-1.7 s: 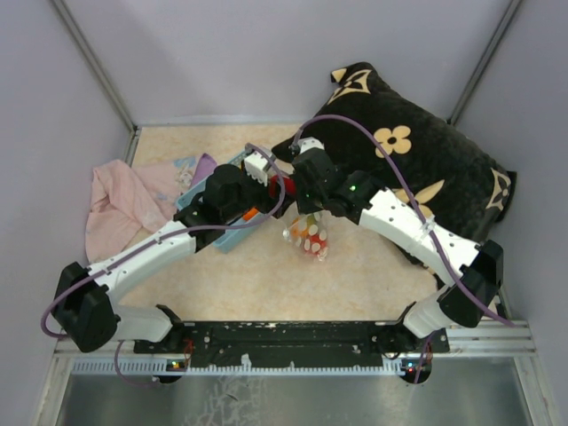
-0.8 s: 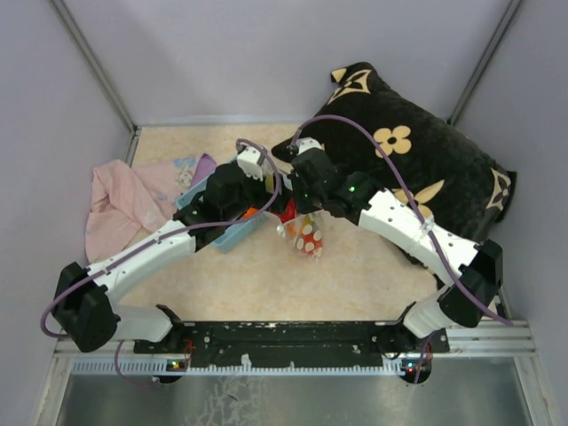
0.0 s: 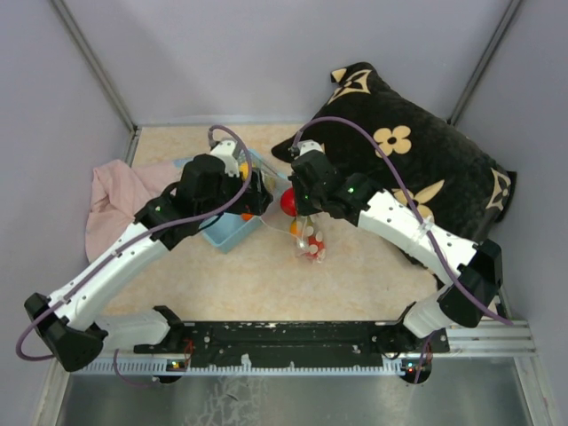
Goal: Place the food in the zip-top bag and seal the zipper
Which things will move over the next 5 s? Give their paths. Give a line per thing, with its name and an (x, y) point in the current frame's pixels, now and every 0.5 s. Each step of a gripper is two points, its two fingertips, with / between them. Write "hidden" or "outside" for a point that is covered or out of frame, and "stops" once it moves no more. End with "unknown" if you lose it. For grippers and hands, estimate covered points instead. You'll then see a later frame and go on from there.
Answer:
clear zip-top bag with dots: (295, 216) (297, 212) (302, 207) (313, 207) (325, 206) (344, 212) (342, 217) (339, 217) (338, 218) (336, 218) (330, 215)
bright red apple: (293, 201) (294, 199) (296, 196) (310, 198) (324, 199) (338, 202) (337, 208) stops
orange: (251, 209) (251, 209) (251, 209) (251, 209) (251, 209) (251, 209) (251, 209) (248, 210) (246, 211) (244, 206) (257, 199)
small yellow-orange fruit: (299, 228) (301, 226) (306, 223) (321, 222) (337, 221) (355, 220) (352, 227) (350, 227) (348, 229) stops
robot's left gripper: (241, 192)/(271, 196) (265, 211)/(268, 211) (281, 194)/(281, 194) (280, 200)/(290, 200) (247, 196)/(269, 192) (230, 201)/(254, 195) (230, 210)/(254, 204) (236, 214)/(260, 208) (237, 215)/(259, 210) (233, 209)/(256, 204) (249, 199)/(268, 197)
robot's right gripper: (296, 205)/(297, 204) (299, 204)/(300, 204) (335, 193)/(336, 193) (338, 193)/(339, 193) (349, 191)/(350, 191) (367, 189)/(368, 189) (354, 199)/(355, 199) (348, 200)/(349, 200) (345, 202)/(346, 202) (342, 204)/(343, 203) (333, 203)/(334, 203)

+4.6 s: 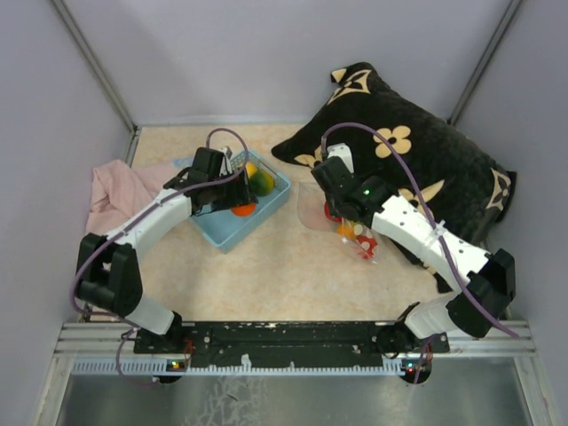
clear zip-top bag with dots: (335, 218) (329, 215) (327, 216) (326, 217) (325, 219) (326, 222) (322, 220) (319, 219) stops
bright red apple: (335, 209) (333, 208) (329, 207) (325, 207) (324, 208) (327, 210) (323, 208) stops
orange: (243, 205) (260, 197) (276, 196) (289, 197) (299, 203) (308, 214) (309, 215) stops
small yellow-orange fruit: (346, 230) (344, 230) (338, 230) (332, 231) (329, 231) (332, 232) (328, 233) stops
robot's left gripper: (234, 206)/(256, 201) (254, 196)/(272, 196) (284, 188)/(300, 196) (293, 191)/(309, 202) (295, 200)/(312, 209) (295, 199)/(315, 209) (284, 191)/(307, 202) (246, 190)/(274, 194) (226, 198)/(253, 194) (231, 201)/(251, 195) (233, 198)/(252, 192)
robot's right gripper: (340, 204)/(341, 204) (332, 203)/(333, 203) (325, 201)/(326, 201) (321, 200)/(322, 200) (315, 198)/(316, 198) (314, 196)/(315, 196) (318, 198)/(319, 197) (322, 200)/(323, 200) stops

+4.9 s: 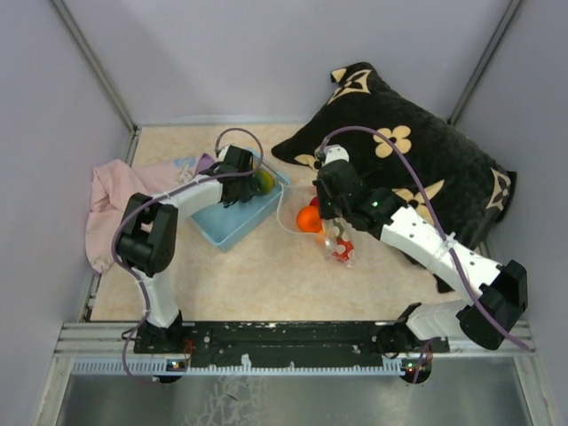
bright red apple: (320, 207) (320, 208) (319, 209) (320, 209) (320, 209) (316, 207) (308, 209) (307, 210) (306, 210) (308, 205) (308, 204)
dark red food wedge: hidden hidden hidden hidden (244, 186) (254, 189) (279, 191) (293, 194) (298, 207) (302, 219) (300, 218)
robot's left gripper: (233, 197)/(252, 191) (234, 200)/(250, 194) (232, 208)/(246, 203) (226, 212)/(240, 208) (233, 198)/(247, 196) (251, 195)/(262, 198) (276, 193)/(285, 201) (292, 196)/(301, 206) (293, 205)/(302, 218) (299, 215)/(305, 231) (299, 214)/(306, 229)
robot's right gripper: (320, 204)/(321, 204) (319, 205)/(320, 205) (318, 206)/(319, 206) (319, 209)/(320, 209) (320, 209)/(321, 209) (322, 197)/(323, 196) (321, 197)/(322, 197) (319, 197)/(320, 197) (315, 197)/(316, 196) stops

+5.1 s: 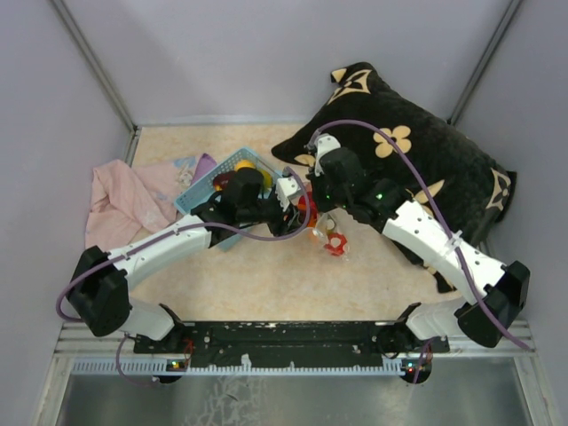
clear zip-top bag with dots: (318, 221) (314, 220) (304, 219) (325, 216) (320, 220) stops
bright red apple: (308, 204) (305, 204) (292, 208) (326, 202) (312, 211) (316, 211) stops
orange: (304, 217) (298, 214) (288, 212) (319, 217) (308, 225) stops
small yellow-orange fruit: (317, 233) (310, 235) (295, 236) (338, 228) (327, 238) stops
dark maroon round fruit: (225, 183) (225, 183) hidden hidden hidden (225, 183) (228, 185) (231, 188) (232, 192) (230, 196) (237, 196)
robot's left gripper: (299, 214)/(306, 229) (301, 207)/(311, 227) (289, 196)/(306, 218) (254, 188)/(281, 202) (225, 185)/(253, 190) (220, 186)/(247, 189) (218, 178)/(244, 184) (219, 181)/(244, 188) (222, 183)/(245, 189) (222, 191)/(244, 195) (229, 187)/(250, 189)
robot's right gripper: (313, 196)/(314, 196) (318, 195)/(319, 195) (321, 198)/(322, 198) (331, 194)/(332, 194) (334, 198)/(335, 197) stops

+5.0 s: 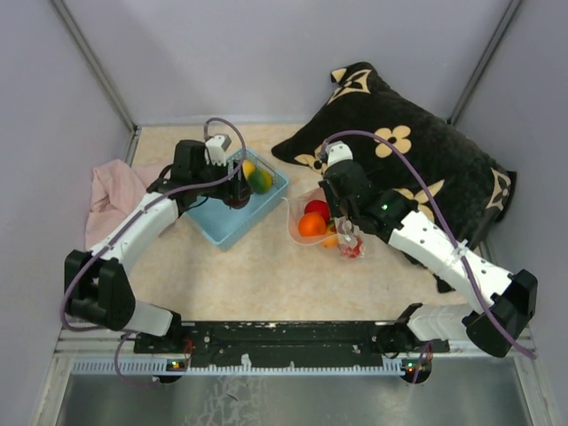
clear zip-top bag with dots: (323, 222) (317, 219) (313, 219) (312, 219) (314, 220) (315, 220) (314, 220) (313, 220) (311, 219) (311, 218) (320, 219)
bright red apple: (317, 212) (310, 210) (304, 210) (302, 211) (303, 211) (305, 209) (306, 208) (305, 209) (304, 210) (298, 209) (307, 209)
orange: (311, 225) (305, 223) (299, 223) (296, 225) (298, 226) (299, 224) (299, 222) (298, 224) (297, 225) (301, 217) (307, 220)
small yellow-orange fruit: (329, 238) (323, 236) (318, 236) (314, 238) (312, 238) (315, 238) (316, 237) (316, 237) (317, 238) (311, 236) (321, 232)
dark maroon round fruit: (237, 196) (248, 198) (272, 198) (292, 205) (299, 211) (302, 216) (304, 221) (304, 223) (304, 225) (325, 237) (337, 236)
robot's left gripper: (230, 187)/(251, 190) (246, 187)/(262, 195) (277, 187)/(288, 208) (297, 189)/(307, 215) (300, 194)/(311, 219) (296, 189)/(311, 216) (284, 189)/(303, 212) (261, 211)/(285, 219) (278, 225)/(279, 225) (283, 202)/(283, 202) (282, 212)/(286, 213)
robot's right gripper: (333, 198)/(334, 198) (326, 195)/(327, 195) (321, 193)/(322, 193) (316, 196)/(317, 196) (313, 198)/(314, 197) (313, 198)/(314, 197) (315, 196)/(316, 196) (315, 197)/(316, 196) (316, 200)/(317, 199) (338, 194)/(339, 193) (340, 193)/(341, 192)

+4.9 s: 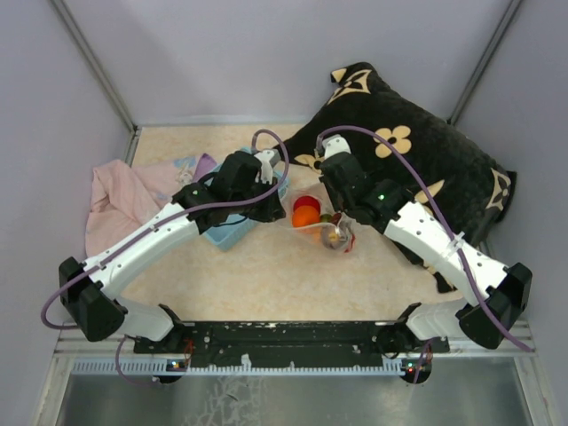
orange: (305, 218) (315, 226) (313, 225) (311, 225) (311, 225) (311, 225) (310, 225) (310, 225) (309, 226) stops
small yellow-orange fruit: (318, 233) (332, 229) (329, 229) (327, 228) (327, 228) (327, 228) (327, 228) (327, 228) (326, 228) stops
dark maroon round fruit: (335, 236) (347, 235) (344, 235) (342, 234) (342, 234) (342, 234) (341, 234) (341, 234) (340, 235) (337, 235) (334, 236)
green-yellow mango: hidden (259, 181) (259, 181) (259, 181) (259, 181) (260, 181) (258, 181) (255, 181) (259, 184) (276, 194) (293, 203)
robot's left gripper: (283, 213)/(285, 214) (268, 201)/(288, 204) (236, 179)/(261, 177) (241, 186)/(266, 184) (244, 180)/(268, 182) (248, 179)/(270, 183) (251, 182)/(270, 186) (246, 180)/(265, 183) (241, 183)/(260, 188) (257, 185)/(273, 200) (289, 194)/(300, 218)
robot's right gripper: (341, 192)/(342, 192) (339, 194)/(340, 193) (337, 194)/(338, 194) (334, 195)/(335, 194) (334, 195)/(335, 194) (334, 195)/(335, 195) (334, 195)/(335, 195) (332, 197)/(333, 196) (331, 197)/(331, 197) stops

